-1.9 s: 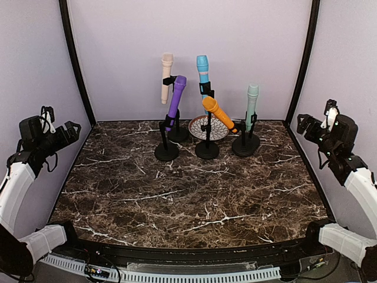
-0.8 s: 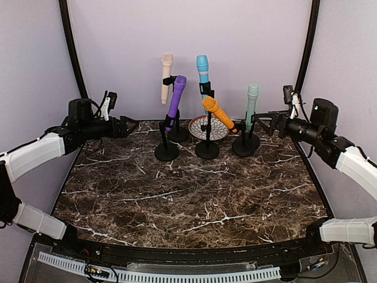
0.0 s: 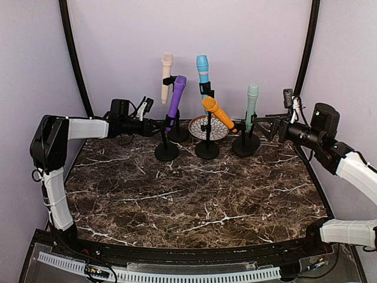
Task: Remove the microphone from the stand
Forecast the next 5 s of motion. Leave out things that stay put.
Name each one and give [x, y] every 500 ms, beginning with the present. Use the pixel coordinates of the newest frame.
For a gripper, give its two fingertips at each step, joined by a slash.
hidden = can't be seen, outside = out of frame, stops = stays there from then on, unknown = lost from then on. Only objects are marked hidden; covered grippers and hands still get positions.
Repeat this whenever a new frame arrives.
purple microphone: [176, 102] [177, 103] [177, 102] [175, 119] [185, 137] [183, 147] [181, 154] [185, 160] [196, 152] [225, 137] [264, 148]
black microphone stand: [167, 143] [167, 144] [168, 144] [164, 165] [169, 186] [165, 196] [162, 203] [164, 210] [168, 207] [169, 208] [166, 215]
robot's left gripper: [160, 127]/[165, 128] [163, 125]/[166, 127] [165, 123]/[167, 125] [159, 139]/[162, 141] [166, 159]/[168, 163] [164, 169]/[167, 173] [160, 180]/[162, 184] [164, 185]/[165, 189] [170, 184]/[171, 188] [170, 185]/[172, 190] [163, 195]/[164, 199]
robot's right gripper: [254, 121]/[265, 118] [253, 123]/[265, 120] [253, 124]/[265, 121] [249, 120]/[260, 119] [201, 113]/[214, 113] [178, 127]/[193, 126] [176, 131]/[184, 130] [183, 137]/[187, 134] [193, 132]/[200, 131] [231, 89]/[239, 92] [277, 130]/[286, 134]

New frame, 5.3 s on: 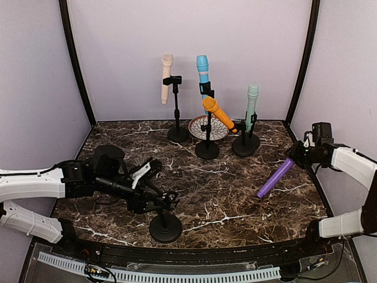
purple microphone: [279, 175] [279, 181] [280, 185] stops
orange microphone: [219, 114] [219, 114] [219, 114] [219, 113] [220, 113] [218, 112] [212, 113] [188, 128] [153, 141] [143, 144] [140, 145]
black microphone stand: [243, 141] [243, 141] [243, 141] [243, 141] [243, 141] [237, 146] [225, 156] [202, 175] [178, 185] [170, 187] [168, 188]
robot's left gripper: [162, 195]/[165, 206] [158, 159]/[166, 173] [132, 141]/[147, 148] [128, 140]/[143, 147] stops
robot's right gripper: [286, 153]/[292, 159] [287, 161]/[299, 171] [269, 139]/[285, 145] [216, 124]/[232, 115] [215, 121]/[230, 111] [216, 112]/[223, 106] [209, 115]/[217, 109] [183, 133]/[192, 127] [149, 146]/[158, 139] [136, 150]/[144, 143] [136, 150]/[144, 143]

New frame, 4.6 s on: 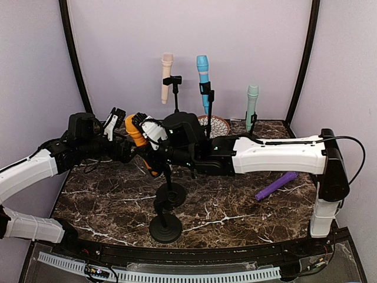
orange microphone: [141, 144] [140, 146] [139, 147] [138, 147] [138, 147] [139, 144] [138, 141] [137, 140] stops
robot's left gripper: [126, 138]/[142, 147] [127, 139]/[142, 147] [117, 131]/[134, 141] [118, 138]/[128, 152] [134, 145]/[145, 159] [141, 145]/[148, 152] [140, 143]/[144, 147] [141, 143]/[145, 147] [139, 143]/[143, 147] stops
robot's right gripper: [136, 150]/[144, 143] [135, 151]/[145, 142] [138, 152]/[159, 132] [167, 150]/[179, 134] [161, 171]/[166, 158] [162, 174]/[165, 166] [162, 172]/[163, 167] [161, 174]/[163, 170] stops

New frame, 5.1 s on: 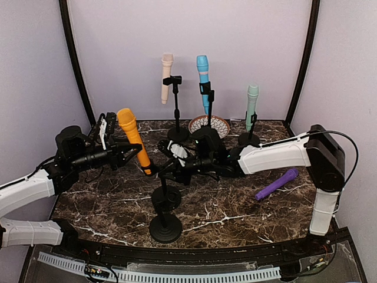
orange microphone: [134, 140] [131, 132] [124, 115] [143, 113] [168, 125] [178, 134] [219, 132] [250, 154] [260, 169] [261, 174] [257, 171]
robot's left gripper: [137, 142]/[141, 146] [136, 139]/[140, 143] [127, 112]/[129, 117] [140, 114]/[142, 119] [178, 131]/[178, 137] [182, 137]/[182, 142] [165, 118]/[169, 127] [131, 105]/[141, 110] [131, 111]/[141, 116] [129, 111]/[140, 116] [126, 110]/[138, 115]
robot's right gripper: [161, 175]/[163, 170] [161, 175]/[163, 170] [161, 176]/[163, 170] [174, 147]/[184, 132] [181, 116]/[189, 106] [171, 125]/[174, 121] [215, 113]/[220, 113] [253, 149]/[259, 153] [263, 156]/[269, 162] [265, 162]/[277, 171] [251, 116]/[270, 123]

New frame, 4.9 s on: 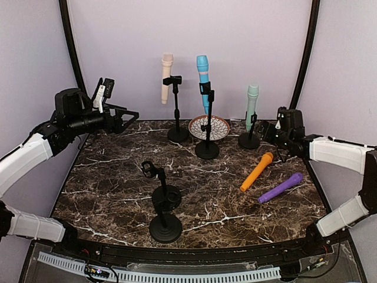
purple microphone: [282, 187] [279, 185] [277, 183] stops
mint green microphone: [252, 107] [252, 107] [255, 102] [255, 96] [228, 133] [206, 150] [206, 159] [206, 159] [208, 156] [210, 152] [206, 154]
black microphone stand: [250, 135] [250, 135] [251, 131] [248, 127] [220, 169] [201, 185] [198, 187] [198, 187] [195, 186] [192, 185] [187, 189]
robot's left gripper: [126, 110]/[138, 115] [125, 110]/[137, 116] [124, 110]/[136, 116] [124, 112]/[137, 118] [140, 117]/[143, 127] [145, 121]/[147, 134] [146, 123]/[148, 136] [148, 124]/[152, 136] [158, 123]/[160, 138] [182, 145]/[182, 161] [188, 156]/[188, 167]
robot's right gripper: [256, 128]/[274, 136] [242, 93]/[261, 94] [249, 90]/[258, 90] [251, 77]/[261, 76] [222, 119]/[229, 114] [196, 139]/[201, 130] [198, 143]/[213, 126] [192, 137]/[216, 131] [195, 138]/[207, 133] [199, 134]/[204, 127] [197, 136]/[199, 129]

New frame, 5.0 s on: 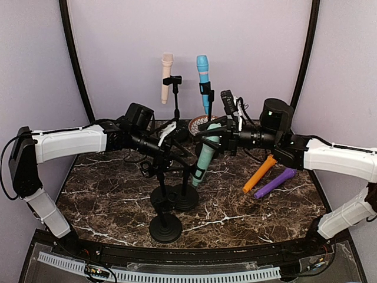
mint green microphone: [206, 154] [207, 146] [210, 145] [210, 140] [212, 137] [215, 137] [219, 135] [228, 124] [258, 99] [280, 145] [285, 170]
black microphone stand: [186, 189] [186, 182] [188, 184] [191, 182] [192, 180] [194, 181] [196, 180] [198, 175] [192, 184] [195, 184] [197, 185]
robot's left gripper: [188, 156]/[188, 168] [192, 158]/[192, 167] [194, 162]/[194, 167] [195, 159]/[197, 163] [196, 156]/[198, 160] [199, 158]/[200, 163] [202, 158]/[203, 162] [204, 152]/[206, 157] [200, 165]/[202, 170] stops
robot's right gripper: [197, 136]/[199, 128] [197, 126]/[199, 118] [198, 123]/[201, 115] [210, 109]/[227, 103] [203, 116]/[217, 114] [209, 118]/[214, 114] [214, 115]/[217, 111] [224, 103]/[231, 101] [259, 72]/[268, 74] [282, 123]/[291, 127] [296, 153]/[302, 160]

